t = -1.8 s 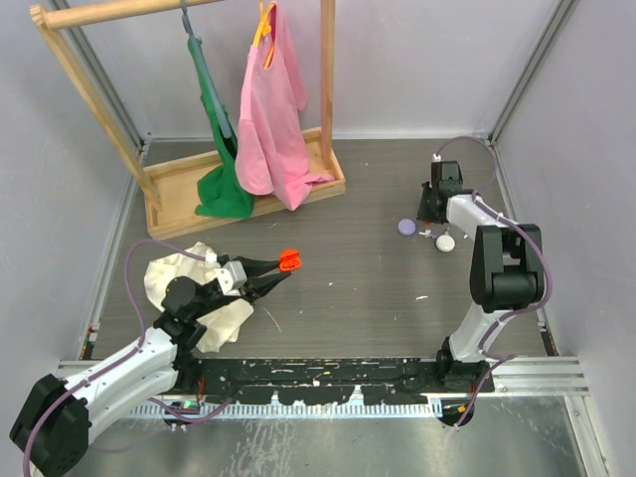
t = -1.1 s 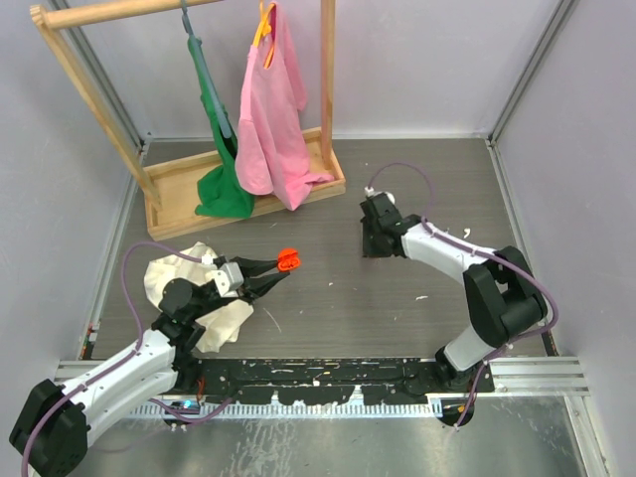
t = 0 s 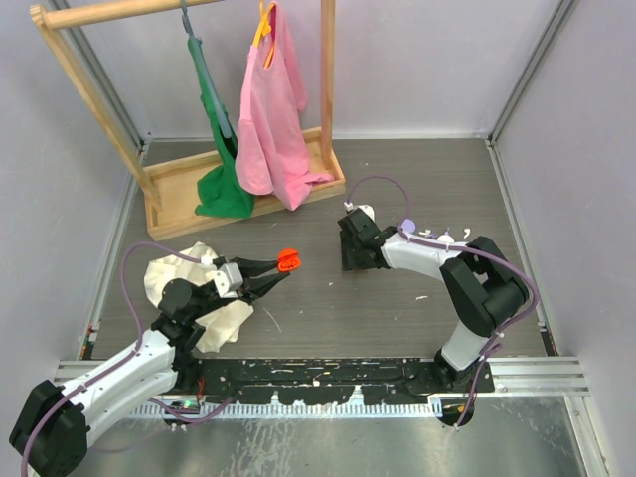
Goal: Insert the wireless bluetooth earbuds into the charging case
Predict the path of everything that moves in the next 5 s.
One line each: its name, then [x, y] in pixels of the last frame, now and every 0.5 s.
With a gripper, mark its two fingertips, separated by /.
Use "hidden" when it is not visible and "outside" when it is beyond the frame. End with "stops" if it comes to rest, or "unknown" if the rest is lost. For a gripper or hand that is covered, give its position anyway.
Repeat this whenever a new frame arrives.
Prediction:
orange earbud: hidden hidden [356, 270] [356, 270] [356, 270] [356, 266] hidden [336, 241] [308, 250] hidden hidden
robot's right gripper: [349, 265]/[364, 264] [347, 276]/[361, 274] [350, 264]/[360, 262] [351, 269]/[360, 266] [351, 268]/[359, 266] [355, 270]/[360, 268] [350, 246]/[355, 245] [336, 233]/[341, 233] [307, 242]/[311, 240] [291, 251]/[294, 249] [291, 253]/[294, 250]

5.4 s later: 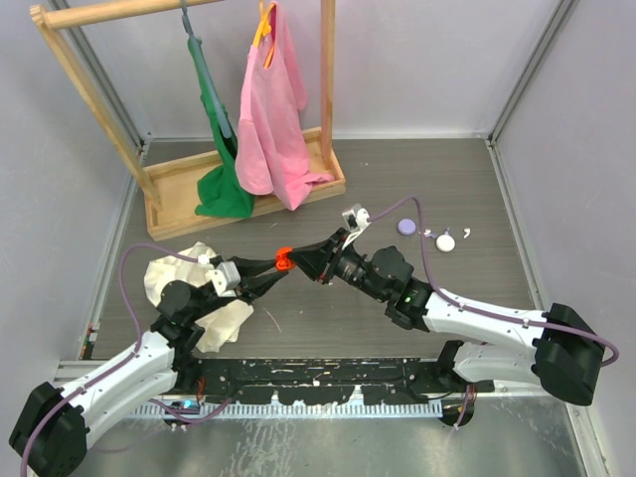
robot's right gripper: [288, 253]/[291, 251] [290, 255]/[293, 253] [291, 258]/[295, 255] [292, 263]/[299, 257] [295, 260]/[313, 244] [293, 251]/[310, 233] [287, 265]/[297, 252] stops

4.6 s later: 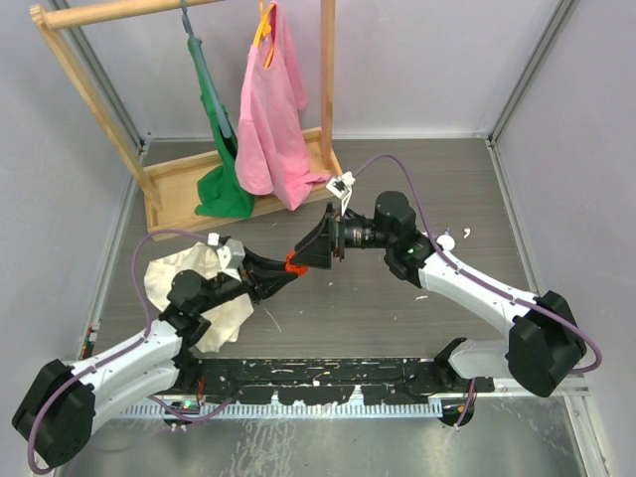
orange charging case: [296, 262] [296, 261] [296, 264] [297, 265] [297, 271] [293, 259] [287, 250] [294, 239] stops
robot's left gripper: [293, 265]/[296, 272] [294, 265]/[297, 271] [295, 269]/[297, 275] [295, 268]/[298, 275] [295, 271]/[298, 277] [287, 259]/[292, 261] [282, 254]/[287, 253] [286, 242]/[295, 236] [277, 246]/[294, 235] [255, 242]/[280, 231] [225, 245]/[254, 239]
robot's right gripper: [290, 260]/[295, 248] [294, 262]/[302, 249] [291, 269]/[300, 256] [290, 276]/[296, 262] [292, 271]/[299, 255] [319, 251]/[341, 238] [353, 247]/[384, 241] [360, 248]/[392, 241] [363, 251]/[396, 244] [362, 255]/[397, 247] [380, 248]/[415, 249]

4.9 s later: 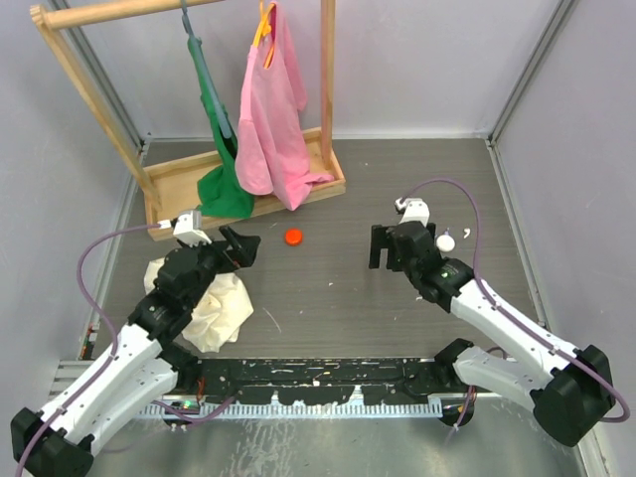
white charging case: [445, 242] hidden hidden [445, 242] [445, 244] [443, 247] [400, 256] hidden hidden [335, 288] hidden
robot's left gripper: [227, 242]/[256, 236] [223, 252]/[253, 247] [221, 253]/[252, 250] [221, 254]/[253, 252] [222, 255]/[254, 252] [224, 253]/[255, 252] [230, 254]/[261, 254] [239, 254]/[269, 257] [241, 253]/[271, 257] stops
robot's right gripper: [374, 250]/[410, 249] [411, 243]/[444, 253] [436, 241]/[462, 255] [435, 235]/[456, 247] [440, 238]/[457, 249] [439, 242]/[455, 252] [382, 257]/[400, 260] [340, 279]/[357, 272] [325, 294]/[344, 279] [321, 285]/[343, 274] [326, 290]/[343, 283]

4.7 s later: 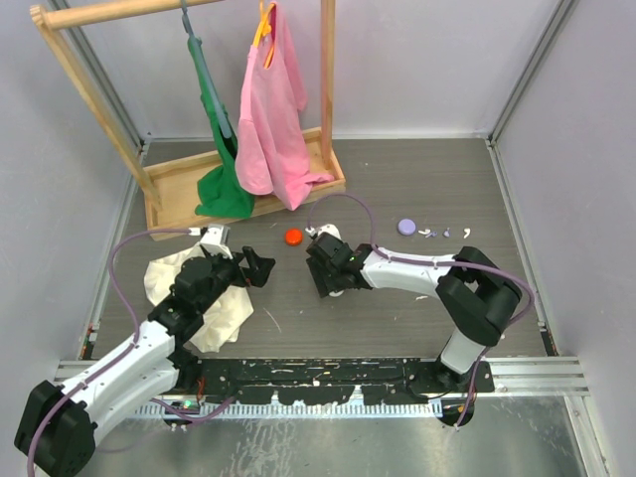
white charging case: [335, 288] hidden hidden hidden hidden hidden hidden [287, 271] [287, 269] [288, 267] [289, 274]
robot's left gripper: [243, 255]/[272, 259] [250, 260]/[278, 265] [267, 260]/[290, 264] [279, 267]/[296, 270] [290, 270]/[299, 271] [297, 273]/[303, 274] [299, 275]/[301, 276] [286, 276]/[290, 279] [282, 268]/[286, 272] [285, 268]/[287, 273] [287, 274]/[289, 279]
robot's right gripper: [324, 288]/[345, 279] [326, 289]/[343, 281] [319, 280]/[335, 268] [305, 280]/[317, 262] [298, 282]/[306, 260] [297, 280]/[305, 259] [293, 284]/[303, 255] [300, 281]/[318, 245] [291, 266]/[304, 240] [291, 272]/[297, 248] [296, 271]/[301, 248]

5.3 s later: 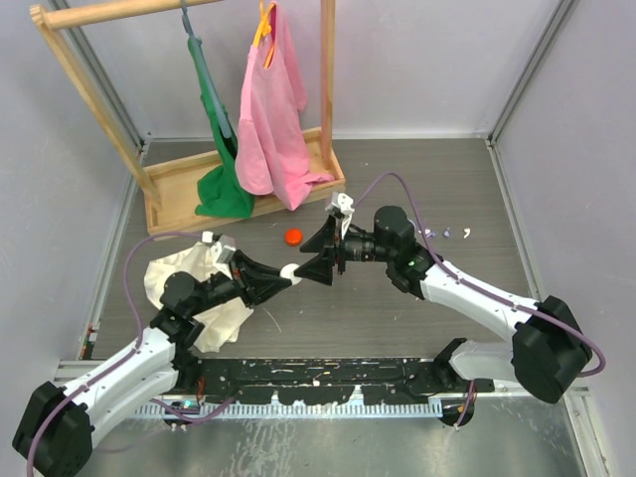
white charging case: [290, 273] [289, 271] [290, 272] [294, 275] [297, 279] [298, 282] [299, 284] [300, 286] stops
robot's left gripper: [288, 274]/[290, 279] [287, 272]/[289, 277] [288, 272]/[290, 277] [291, 274]/[293, 280] [294, 281]/[295, 287] [295, 284]/[296, 291] [296, 287]/[297, 294] [297, 288]/[297, 295] [298, 289]/[299, 296] [302, 288]/[302, 301] [305, 294]/[305, 302]
robot's right gripper: [295, 271]/[300, 249] [294, 272]/[299, 252] [296, 270]/[301, 249] [297, 270]/[304, 250] [297, 263]/[305, 244] [299, 269]/[305, 249] [297, 278]/[301, 260] [297, 283]/[299, 267] [299, 280]/[300, 274] stops

